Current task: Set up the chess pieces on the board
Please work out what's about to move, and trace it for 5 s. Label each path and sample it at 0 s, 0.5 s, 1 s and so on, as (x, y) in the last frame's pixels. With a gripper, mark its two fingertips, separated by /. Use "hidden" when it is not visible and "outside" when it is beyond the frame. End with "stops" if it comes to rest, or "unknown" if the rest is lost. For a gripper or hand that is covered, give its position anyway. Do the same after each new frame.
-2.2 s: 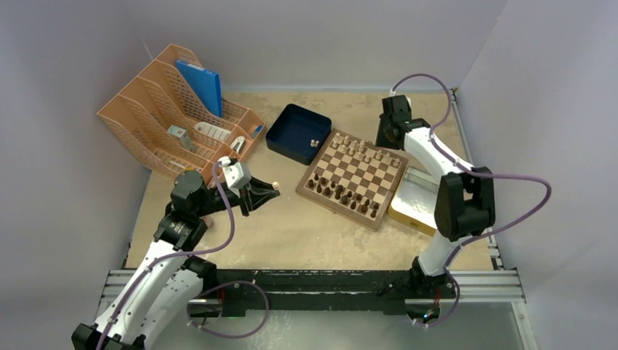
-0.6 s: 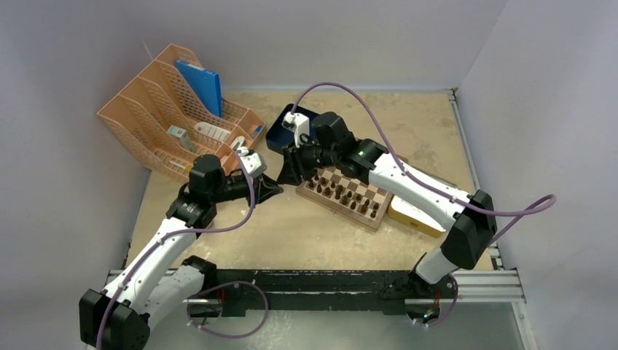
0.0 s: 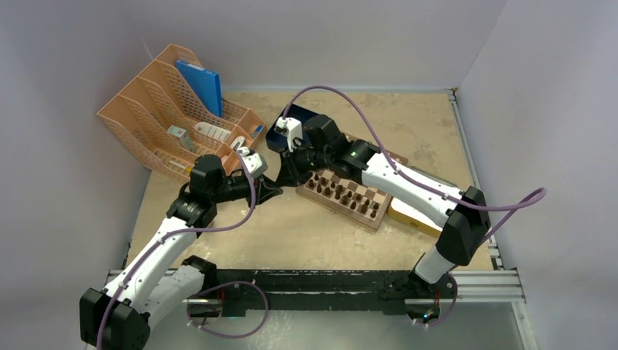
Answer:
robot's left gripper: (281, 186)/(282, 190) (276, 178)/(284, 191) (270, 171)/(282, 189) stops
robot's right gripper: (277, 182)/(279, 180) (287, 164)/(289, 163) (344, 138)/(347, 138) (379, 133)/(381, 134) (372, 142)/(374, 143) (370, 139)/(372, 140) (370, 141)/(372, 142) (371, 143)/(373, 143) (371, 144)/(374, 145) (370, 145)/(374, 146) (369, 148)/(375, 150)

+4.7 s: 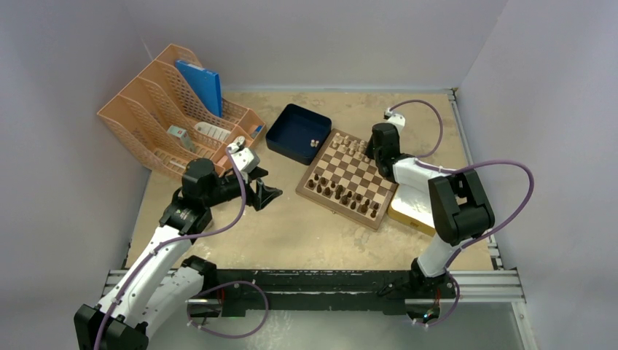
robot's left gripper: (269, 172)/(281, 190) (269, 172)/(281, 190) (263, 170)/(279, 188) (252, 169)/(272, 182) (247, 168)/(267, 180) stops
robot's right gripper: (370, 146)/(374, 147) (372, 143)/(379, 145) (373, 111)/(381, 113) (319, 109)/(326, 108) (309, 127)/(316, 125) (306, 131)/(312, 128) (309, 142)/(315, 139) (309, 141)/(315, 138) (310, 142)/(314, 140) (310, 142)/(312, 141) (307, 132)/(309, 131)

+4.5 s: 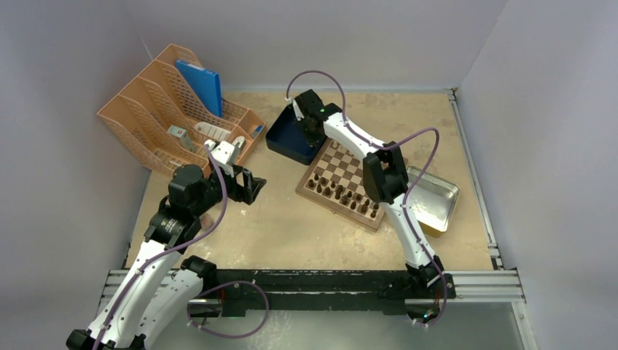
robot's left gripper: (244, 167)/(265, 179) (244, 167)/(265, 179) (244, 167)/(265, 179) (248, 169)/(268, 182) (254, 171)/(273, 186) stops
robot's right gripper: (310, 142)/(312, 141) (307, 128)/(308, 127) (323, 133)/(325, 132) (356, 153)/(358, 153) (382, 162)/(384, 163) (394, 165)/(396, 165) (394, 165)/(396, 165) (392, 166)/(395, 167) (392, 166)/(397, 168) (393, 151)/(401, 154) (369, 121)/(378, 123)

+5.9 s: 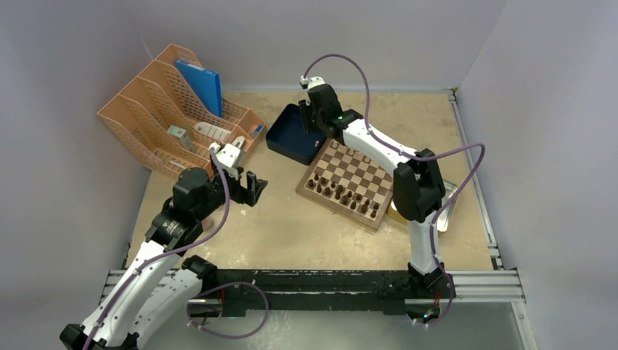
robot's left gripper: (244, 168)/(266, 181) (245, 169)/(267, 181) (239, 178)/(262, 181) (229, 204)/(251, 199) (232, 211)/(253, 207) (231, 213)/(253, 211) (232, 216)/(254, 217) (231, 218)/(252, 222) (235, 216)/(255, 216) stops
robot's right gripper: (305, 124)/(313, 122) (306, 118)/(315, 116) (309, 116)/(317, 114) (303, 127)/(310, 124) (309, 136)/(315, 134) (316, 136)/(323, 132) (313, 126)/(319, 122) (306, 135)/(312, 131) (307, 142)/(313, 138) (311, 144)/(316, 139) (314, 143)/(317, 140)

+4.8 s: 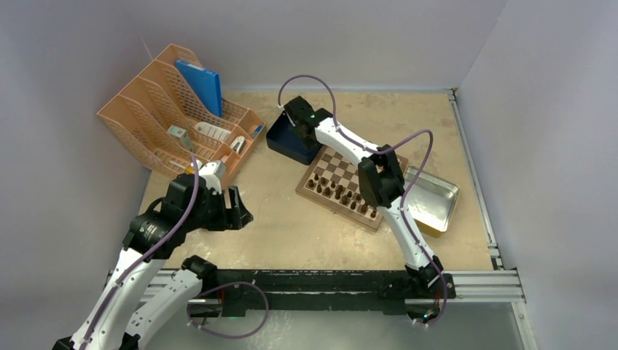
robot's left gripper: (231, 216)/(252, 216) (229, 216)/(251, 216) (233, 215)/(255, 215) (233, 198)/(255, 197) (247, 152)/(262, 152) (266, 108)/(275, 109) (274, 108)/(282, 110) (279, 110)/(285, 112) (280, 113)/(286, 115) (280, 117)/(282, 117) (278, 117)/(279, 118)
robot's right gripper: (312, 144)/(317, 140) (315, 142)/(317, 140) (310, 136)/(311, 135) (313, 123)/(317, 122) (316, 110)/(322, 111) (325, 104)/(331, 105) (326, 110)/(332, 110) (328, 109)/(334, 109) (332, 111)/(338, 111) (335, 111)/(341, 111) (337, 107)/(342, 107)

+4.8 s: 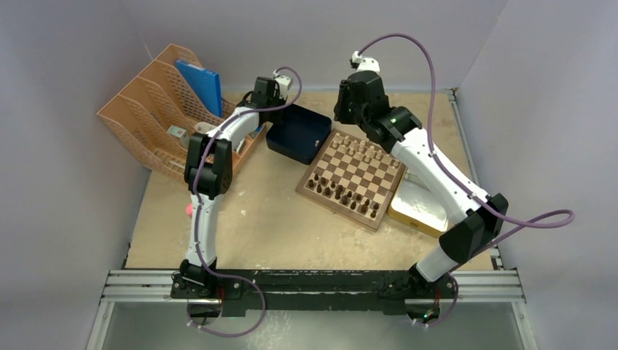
light wooden chess piece: (317, 143) (316, 137) (316, 125) (318, 105) (304, 100) (302, 106) (305, 116) (305, 119) stops
dark blue tray: (298, 133) (296, 130) (295, 120) (299, 108) (291, 110) (291, 119) (293, 128) (294, 132) stops
robot's left gripper: (279, 117)/(281, 118) (275, 113)/(277, 113) (271, 109)/(272, 109) (270, 106)/(271, 105) (261, 117)/(262, 116) (267, 132)/(268, 131) (271, 141)/(272, 140) (273, 148)/(273, 147) (281, 152)/(285, 146) (266, 158)/(280, 146) (253, 183)/(273, 179)
robot's right gripper: (336, 108)/(342, 108) (337, 107)/(343, 107) (342, 104)/(348, 104) (348, 104)/(354, 104) (352, 101)/(358, 102) (353, 103)/(360, 103) (355, 104)/(361, 104) (356, 105)/(362, 105) (356, 108)/(362, 108) (336, 107)/(342, 109) (306, 120)/(311, 123)

